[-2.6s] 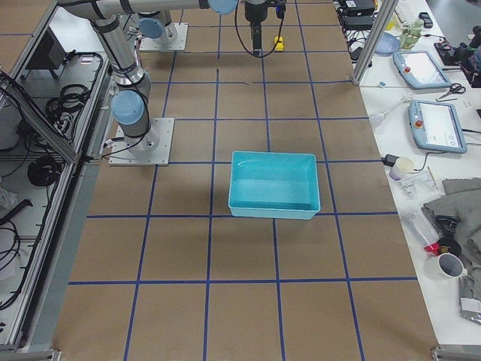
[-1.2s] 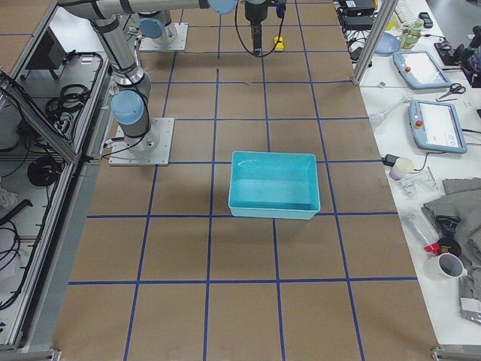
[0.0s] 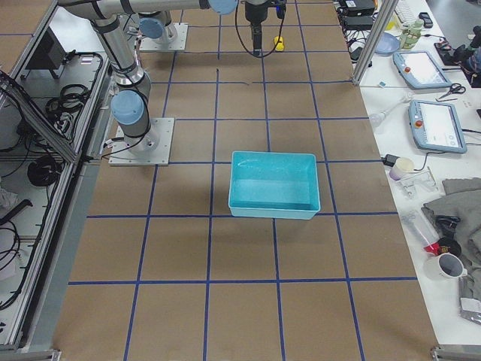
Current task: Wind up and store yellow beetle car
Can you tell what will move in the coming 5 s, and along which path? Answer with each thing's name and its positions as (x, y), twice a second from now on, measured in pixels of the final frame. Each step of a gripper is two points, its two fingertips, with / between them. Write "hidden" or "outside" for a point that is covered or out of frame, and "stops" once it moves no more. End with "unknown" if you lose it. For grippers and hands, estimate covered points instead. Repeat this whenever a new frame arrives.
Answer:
robot's left gripper: outside outside outside outside outside (277, 5)/(265, 13) (287, 22)/(271, 25) (288, 35)/(273, 36) (285, 40)/(270, 41) (284, 43)/(270, 44) (283, 45)/(272, 45)

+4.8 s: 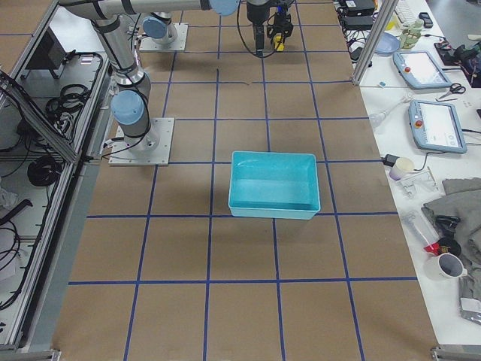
yellow beetle toy car: (279, 44) (279, 43) (279, 42) (280, 41) (278, 35) (277, 29) (277, 35) (277, 70) (278, 105) (279, 135) (280, 141)
robot's left gripper: (283, 44)/(271, 45) (283, 45)/(274, 45) (282, 45)/(275, 45) (283, 43)/(275, 43) (283, 39)/(276, 39) (281, 32)/(274, 32) (282, 27)/(272, 28) (284, 25)/(272, 26) (286, 25)/(273, 27) (283, 20)/(269, 23) (276, 11)/(265, 17)

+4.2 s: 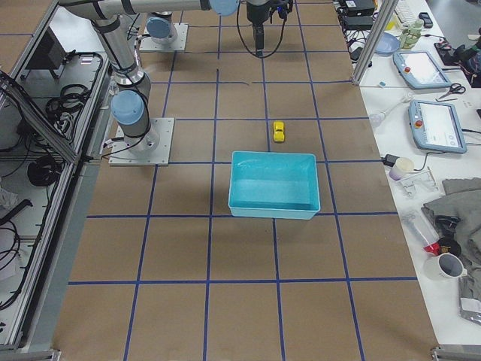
yellow beetle toy car: (279, 132) (279, 138) (280, 144) (280, 150) (280, 150) (280, 150) (280, 150) (280, 150) (280, 150) (284, 140) (286, 134)
robot's left gripper: (285, 24)/(272, 26) (280, 17)/(267, 21) (272, 4)/(264, 12) outside outside outside stops
robot's right gripper: (257, 41)/(259, 56) (257, 41)/(259, 56) (258, 43)/(261, 58) (261, 56)/(270, 70) (261, 82)/(278, 93) (269, 118)/(289, 123) (273, 139)/(293, 141) (269, 146)/(289, 149) (274, 149)/(285, 151) (280, 140)/(290, 141) (282, 128)/(293, 129)

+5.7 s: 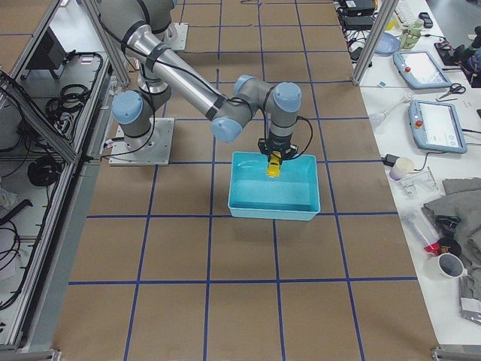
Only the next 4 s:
yellow beetle toy car: (274, 165) (271, 175) (267, 184) (265, 189) stops
robot's right gripper: (270, 161)/(280, 163) (263, 182)/(273, 184) (261, 186)/(271, 188) (258, 182)/(273, 186) (259, 155)/(282, 161) (253, 111)/(277, 118) (250, 75)/(270, 86) (252, 54)/(262, 67) (263, 43)/(266, 57)

